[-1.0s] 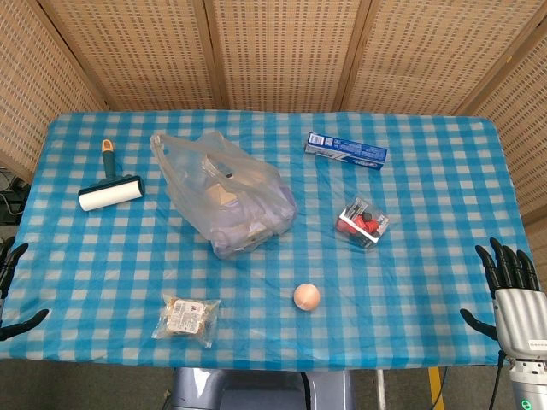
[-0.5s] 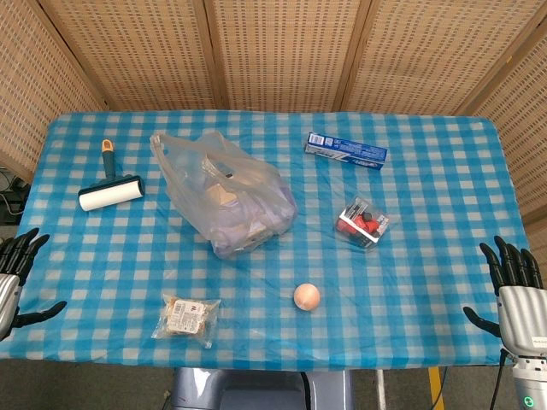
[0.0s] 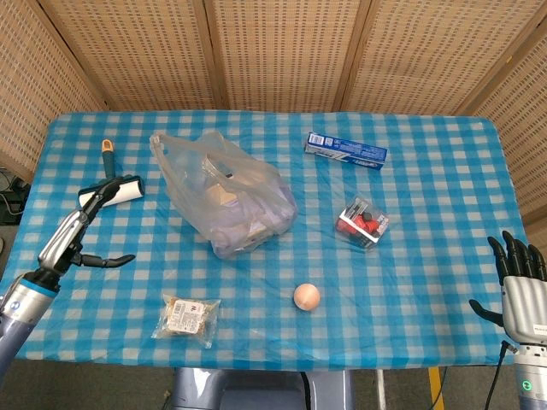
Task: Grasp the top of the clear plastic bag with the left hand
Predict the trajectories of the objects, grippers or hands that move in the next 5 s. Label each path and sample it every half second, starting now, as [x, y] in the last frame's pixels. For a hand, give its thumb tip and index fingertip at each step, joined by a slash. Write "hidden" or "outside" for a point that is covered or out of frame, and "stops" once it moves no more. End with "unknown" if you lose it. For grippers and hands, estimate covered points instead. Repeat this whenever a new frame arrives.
clear plastic bag with items inside: [229, 195] [233, 195] [240, 195] [240, 199] [234, 202] [239, 201] [244, 199] [249, 198] [252, 197] [252, 202] [253, 206]
left robot hand: [134, 257]/[119, 185] [185, 211]/[187, 147] [210, 218]/[211, 147] [205, 242]/[208, 166] [187, 261]/[189, 184] [203, 258]/[203, 184] [234, 260]/[240, 184] [253, 240]/[257, 159] [272, 221]/[280, 144] [292, 211]/[278, 175] [285, 193]/[255, 195]
right robot hand: [471, 302]/[489, 237] [480, 298]/[502, 235] [484, 297]/[509, 234] stops

